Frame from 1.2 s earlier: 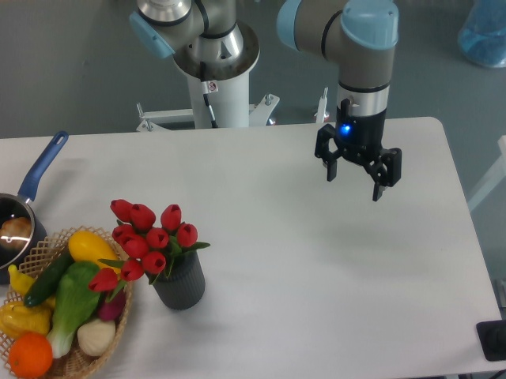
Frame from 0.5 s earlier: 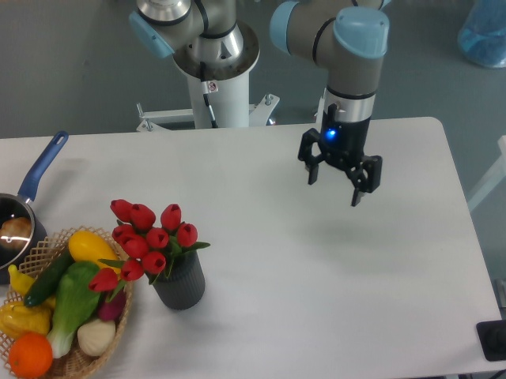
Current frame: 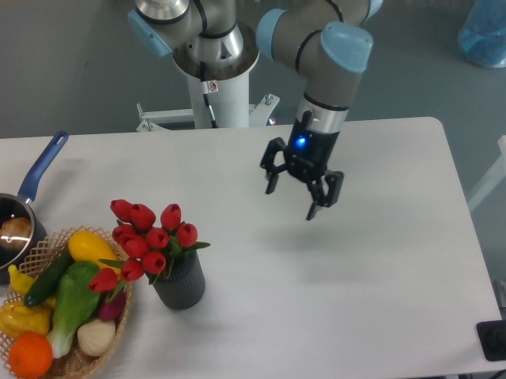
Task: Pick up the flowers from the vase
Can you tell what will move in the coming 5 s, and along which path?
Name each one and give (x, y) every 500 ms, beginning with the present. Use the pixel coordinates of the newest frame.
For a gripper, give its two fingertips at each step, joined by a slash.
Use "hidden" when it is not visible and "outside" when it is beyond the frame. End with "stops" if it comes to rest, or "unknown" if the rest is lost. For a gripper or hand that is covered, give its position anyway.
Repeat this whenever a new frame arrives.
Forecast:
red tulip bouquet: (149, 246) (149, 246) (149, 246) (149, 246) (149, 246) (149, 246) (149, 246) (148, 247) (159, 244) (171, 238) (191, 219)
gripper: (308, 217)/(271, 193) (254, 232)/(216, 200) (236, 236)/(200, 202) (217, 240)/(183, 204) (202, 246)/(170, 208) (195, 256)/(164, 216) (188, 261)/(158, 221) (168, 246)/(168, 246) (175, 245)/(175, 245) (180, 229)/(180, 229) (192, 210)/(192, 210)

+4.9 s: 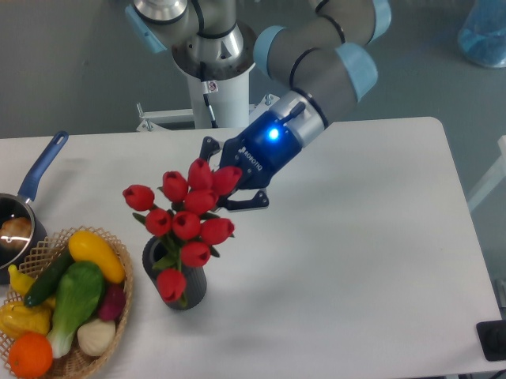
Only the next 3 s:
red tulip bouquet: (185, 224) (219, 199) (270, 190) (327, 195) (344, 220) stops
gripper: (189, 215)/(189, 215) (209, 198)/(209, 198) (253, 177)/(253, 177) (314, 185)/(314, 185) (333, 215)/(332, 214) (361, 206)/(361, 206) (346, 200)/(345, 200)

